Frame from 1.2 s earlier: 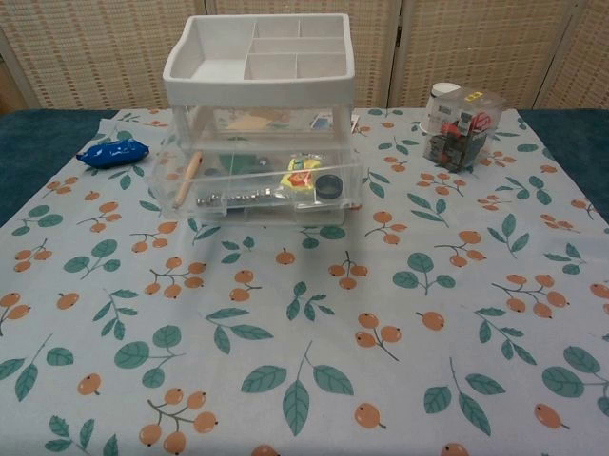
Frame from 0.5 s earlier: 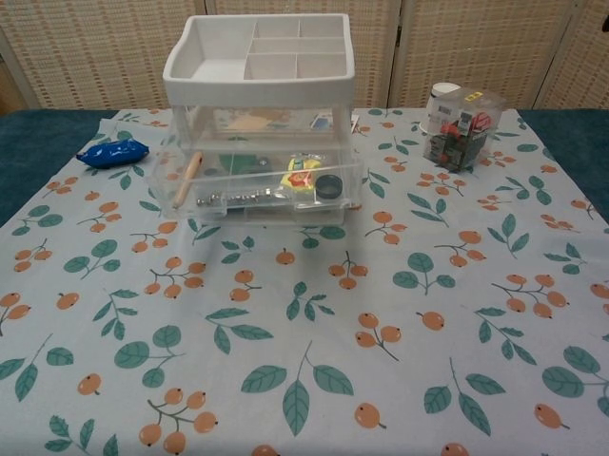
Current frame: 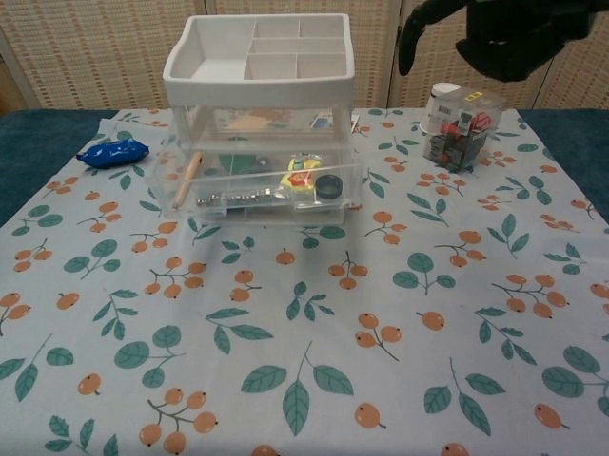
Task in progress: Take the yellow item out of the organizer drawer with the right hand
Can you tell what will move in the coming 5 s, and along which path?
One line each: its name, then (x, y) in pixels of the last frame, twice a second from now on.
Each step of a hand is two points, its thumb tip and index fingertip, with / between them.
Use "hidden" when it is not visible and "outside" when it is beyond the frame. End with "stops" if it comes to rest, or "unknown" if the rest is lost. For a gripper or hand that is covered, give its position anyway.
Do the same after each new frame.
yellow candy packet: (301, 175) (301, 175) (301, 175) (293, 174) (280, 173) (266, 171) (265, 169) (246, 169) (240, 174) stops
five-fingered robot hand: (459, 46)/(403, 73) (338, 53)/(304, 102) (340, 111)/(320, 152) (327, 129)/(315, 167) (302, 130)/(295, 169) (278, 126)/(275, 166) (298, 133)/(292, 170) (273, 113)/(269, 154) (242, 74)/(225, 110) (228, 84)/(179, 87) (265, 141)/(178, 97)

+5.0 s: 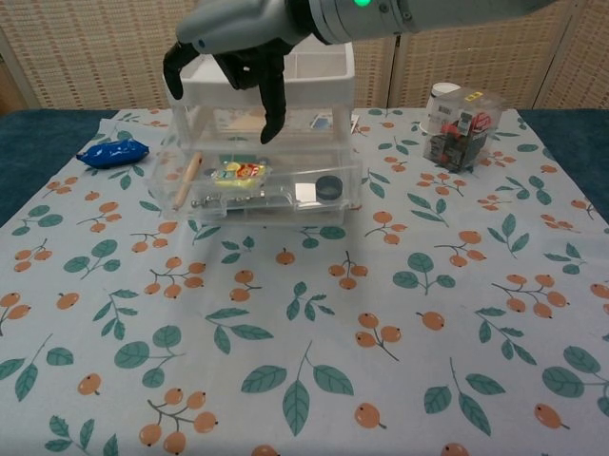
yellow candy packet: (240, 174) (240, 174) (241, 174) (244, 174) (245, 175) (241, 170) (238, 142) (238, 103) (372, 58) (448, 185) (460, 299)
five-fingered robot hand: (265, 141)/(178, 97) (271, 169)/(203, 143) (281, 182)/(219, 161) (281, 186)/(225, 169) (273, 187)/(227, 172) (255, 178)/(230, 169) (245, 145)/(230, 139) (245, 99)/(231, 94) (384, 55)/(371, 49) (460, 184)/(447, 179) (439, 233)/(385, 208)

